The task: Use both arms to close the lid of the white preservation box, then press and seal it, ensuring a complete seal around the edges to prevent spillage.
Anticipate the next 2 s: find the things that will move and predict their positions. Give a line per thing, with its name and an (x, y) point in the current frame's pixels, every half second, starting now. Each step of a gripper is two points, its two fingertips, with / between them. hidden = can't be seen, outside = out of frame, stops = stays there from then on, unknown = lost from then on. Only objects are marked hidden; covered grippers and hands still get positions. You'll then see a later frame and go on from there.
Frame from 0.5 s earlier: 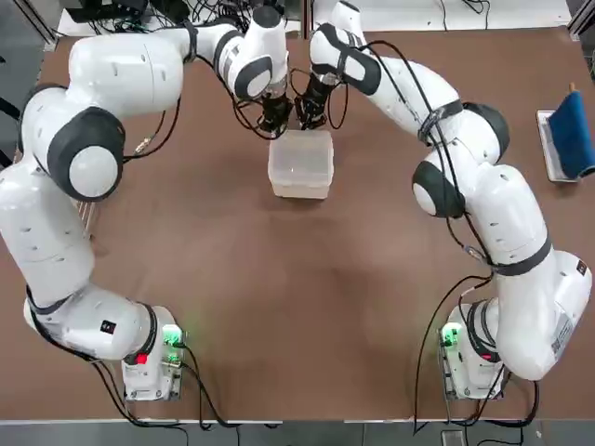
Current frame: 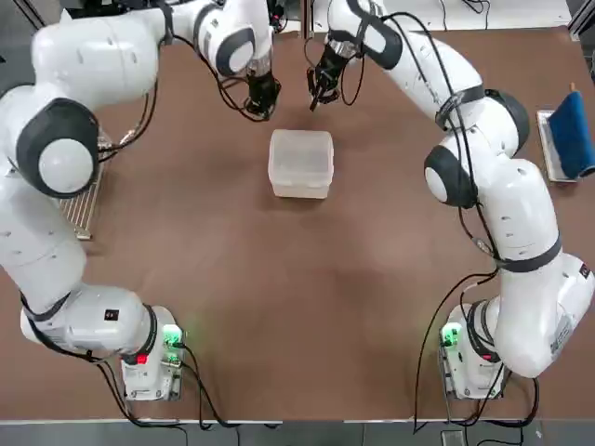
left gripper: (267, 118)/(267, 118) (234, 90)/(225, 92) (200, 59)/(183, 64) (173, 36)/(150, 42) outside
right gripper: (311, 111)/(311, 111) (366, 64)/(366, 64) (410, 26)/(410, 26) outside outside

